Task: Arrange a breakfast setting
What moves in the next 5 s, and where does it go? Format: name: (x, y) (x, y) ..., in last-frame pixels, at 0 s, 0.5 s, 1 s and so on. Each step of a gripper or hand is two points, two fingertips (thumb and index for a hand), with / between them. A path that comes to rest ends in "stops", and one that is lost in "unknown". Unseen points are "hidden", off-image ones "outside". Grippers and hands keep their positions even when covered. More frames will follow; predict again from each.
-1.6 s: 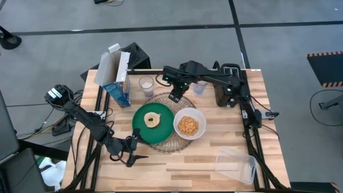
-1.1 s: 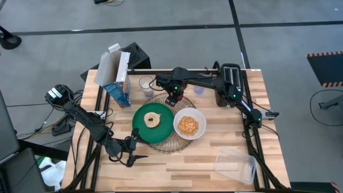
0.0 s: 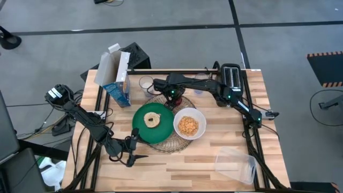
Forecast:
human hand: outside outside outside (240, 42)/(236, 49) (188, 19)/(185, 24) (157, 23)/(154, 27) (88, 9)/(88, 13) (67, 3)/(66, 6) outside outside outside
robot's right gripper: (175, 105)/(180, 97) (174, 106)/(179, 97) (172, 106)/(178, 96) (173, 103)/(179, 92) (180, 91)/(188, 80) (185, 85)/(194, 74) (198, 87)/(208, 76) (208, 86)/(220, 79) (206, 83)/(217, 79) (205, 79)/(213, 76) (208, 77)/(211, 76)

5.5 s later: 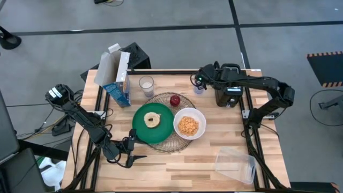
spoon with blue handle: (203, 84) (202, 83) (200, 83) (187, 94) (174, 104) (162, 112) (163, 117) (164, 120) stops
robot's left gripper: (148, 144)/(147, 156) (148, 144)/(147, 156) (148, 144)/(147, 156) (148, 143)/(147, 155) (148, 133)/(150, 144) (145, 119)/(151, 128) (160, 123)/(165, 129) (156, 121)/(160, 127) (156, 119)/(161, 125) (157, 118)/(160, 123) (157, 119)/(159, 121)
robot's right gripper: (208, 77)/(209, 76) (205, 73)/(206, 73) (203, 69)/(204, 68) (195, 82)/(195, 81) (180, 98)/(181, 98) (175, 106)/(176, 105) (176, 111)/(176, 111) (176, 114)/(176, 114) stops

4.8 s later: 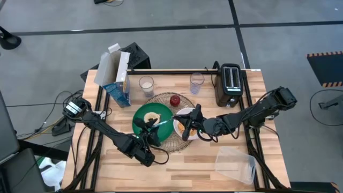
spoon with blue handle: (163, 122) (163, 122) (164, 123) (156, 124) (136, 124) (123, 126) (121, 126) (122, 125) (125, 125) (128, 125) (129, 125)
robot's left gripper: (157, 118)/(159, 122) (158, 120)/(159, 122) (159, 121)/(159, 122) (151, 120)/(152, 121) (130, 130)/(130, 131) (110, 134)/(111, 135) (116, 136)/(117, 136) (118, 135)/(119, 135) (120, 135)/(122, 136) (124, 133)/(125, 134) (123, 132)/(126, 134)
robot's right gripper: (175, 116)/(175, 115) (175, 116)/(175, 115) (175, 116)/(176, 114) (181, 116)/(183, 112) (185, 109)/(187, 104) (184, 105)/(186, 100) stops

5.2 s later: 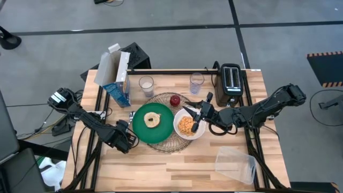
spoon with blue handle: (129, 125) (129, 125) (130, 126) (131, 126) (131, 125) (132, 124) (129, 121) (133, 123) (145, 130) (148, 124) (149, 121)
robot's left gripper: (123, 133)/(127, 135) (122, 137)/(127, 139) (126, 139)/(130, 142) (128, 138)/(132, 141) (127, 134)/(131, 137) (129, 133)/(131, 134) (121, 128)/(122, 129) (131, 130)/(132, 130) (145, 127)/(146, 128) (146, 123)/(147, 124) (146, 123)/(147, 124)
robot's right gripper: (183, 106)/(185, 102) (183, 106)/(185, 102) (183, 106)/(185, 102) (183, 106)/(185, 102) (183, 106)/(185, 102) (183, 106)/(185, 102) (183, 106)/(185, 102) (182, 109)/(184, 104) (163, 125)/(165, 114) (151, 119)/(156, 108) (155, 116)/(158, 108)

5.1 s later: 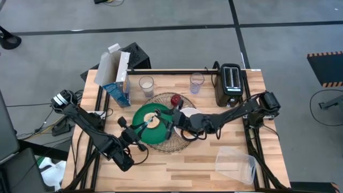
spoon with blue handle: (149, 121) (167, 120) (191, 119) (208, 121) (213, 123) (211, 127) stops
robot's left gripper: (146, 123)/(147, 124) (146, 124)/(147, 126) (143, 135)/(146, 141) stops
robot's right gripper: (155, 114)/(158, 109) (158, 110)/(158, 109) (193, 108)/(193, 108) (212, 109)/(212, 109) (216, 112)/(216, 112) (212, 115)/(212, 115) (210, 119)/(211, 119) (210, 117)/(210, 117) (208, 117)/(209, 117) (208, 116)/(210, 115) (209, 115)/(213, 113)

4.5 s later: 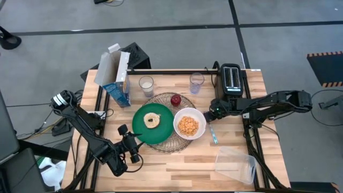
robot's right gripper: (208, 116)/(210, 115) (209, 115)/(213, 113) (211, 129)/(214, 126) (209, 135)/(212, 132) (212, 136)/(215, 133) (213, 140)/(216, 137) (208, 143)/(212, 140) (208, 142)/(211, 139) (209, 144)/(211, 141) (221, 139)/(224, 135) (221, 148)/(223, 143)

